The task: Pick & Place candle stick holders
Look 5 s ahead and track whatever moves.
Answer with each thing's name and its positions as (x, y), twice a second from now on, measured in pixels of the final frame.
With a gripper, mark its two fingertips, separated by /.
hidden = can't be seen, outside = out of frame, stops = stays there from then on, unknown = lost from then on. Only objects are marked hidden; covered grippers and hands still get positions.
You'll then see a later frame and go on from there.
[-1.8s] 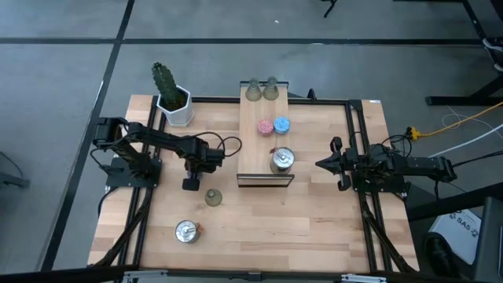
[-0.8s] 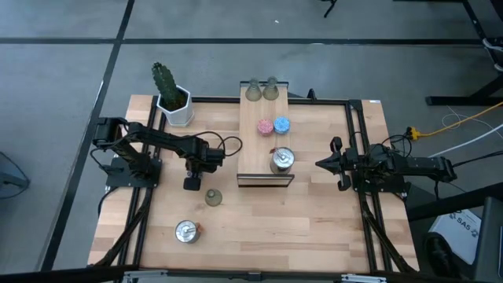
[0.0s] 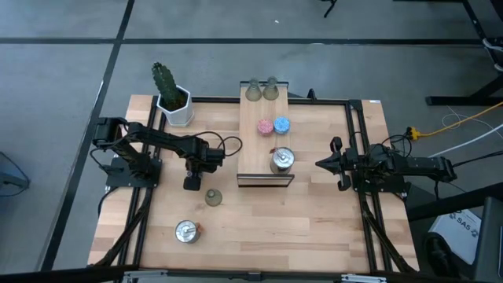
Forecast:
purple patterned candle tin: hidden hidden hidden hidden hidden hidden (219, 126) (228, 125) (237, 124) (245, 123) (247, 124)
robot's left gripper: (198, 166)/(196, 180) (198, 167)/(196, 181) (198, 164)/(195, 178) (197, 155)/(195, 169) (202, 138)/(203, 153) (210, 126)/(212, 140) (222, 116)/(224, 131) (228, 116)/(230, 131) (237, 114)/(238, 129) (247, 114)/(248, 128) (249, 118)/(250, 132)

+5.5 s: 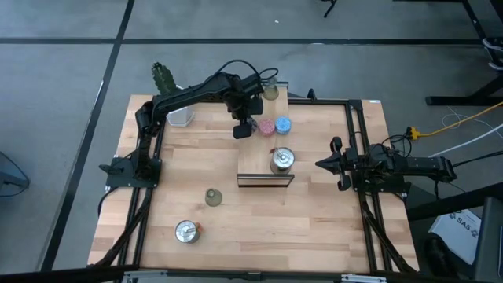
robot's left gripper: (250, 120)/(250, 133) (250, 121)/(250, 135) (251, 120)/(251, 135) (251, 113)/(252, 129) (253, 113)/(253, 129) (245, 115)/(246, 127) (232, 125)/(232, 132) (221, 138)/(221, 141) (219, 144)/(219, 144) (219, 156)/(219, 156) (216, 168)/(216, 168)

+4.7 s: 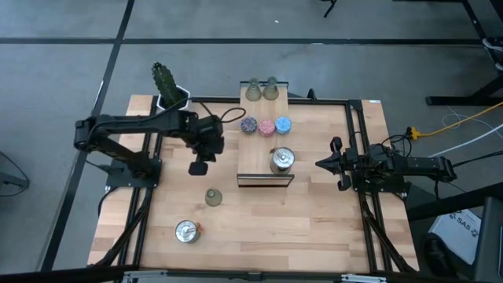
robot's left gripper: (216, 161)/(216, 161) (215, 174)/(215, 174) (210, 181)/(209, 182) (210, 184)/(206, 191) (213, 184)/(206, 197) (215, 186)/(207, 201) (217, 188)/(210, 202) (217, 188)/(211, 201) (216, 190)/(211, 199) stops

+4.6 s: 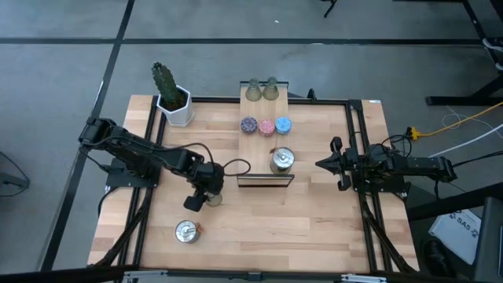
green glass candlestick holder: (213, 198) (216, 192) (219, 182) (220, 162) (220, 135) (219, 116) (227, 99) (234, 89) (238, 88) (242, 93) (245, 93)
robot's left gripper: (215, 192)/(211, 200) (218, 188)/(214, 197) (222, 176)/(220, 185) (219, 158)/(219, 167) (218, 126)/(221, 134) (213, 110)/(216, 117) (225, 90)/(228, 97) (232, 83)/(236, 89) (237, 81)/(241, 87) (238, 85)/(242, 91) (244, 85)/(247, 91)

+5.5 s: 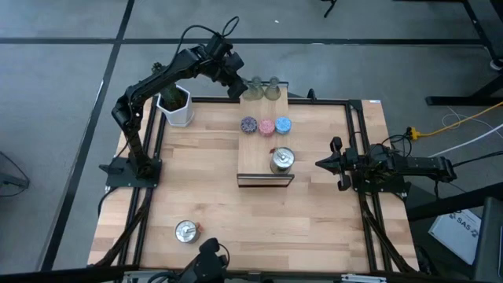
green glass candlestick holder: (248, 90) (251, 93) (253, 96) (251, 102) (250, 104) stops
robot's left gripper: (244, 82)/(247, 88) (248, 85)/(250, 91) (249, 86)/(251, 92) (247, 95)/(250, 101) (246, 94)/(249, 100) (249, 95)/(251, 102) (248, 96)/(251, 103) (250, 94)/(253, 102) (250, 90)/(254, 101) (235, 90)/(238, 98) (239, 103)/(240, 107)

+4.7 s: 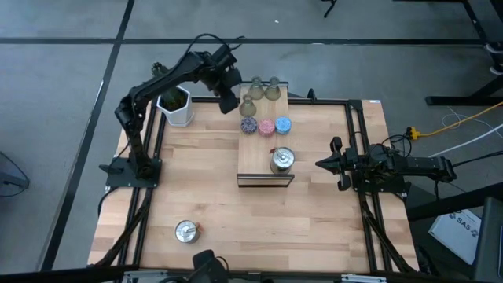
green glass candlestick holder: (248, 106) (248, 106) (249, 106) (251, 106) (252, 106) (255, 104) (260, 104) (263, 103) stops
robot's left gripper: (234, 96)/(236, 103) (240, 106)/(241, 108) (243, 106)/(243, 106) (247, 103)/(247, 104) (248, 107)/(248, 107) (254, 102)/(254, 102) (260, 100)/(260, 100) (261, 103)/(261, 103) (264, 100)/(264, 100) (264, 97)/(264, 97) (266, 95)/(266, 95)

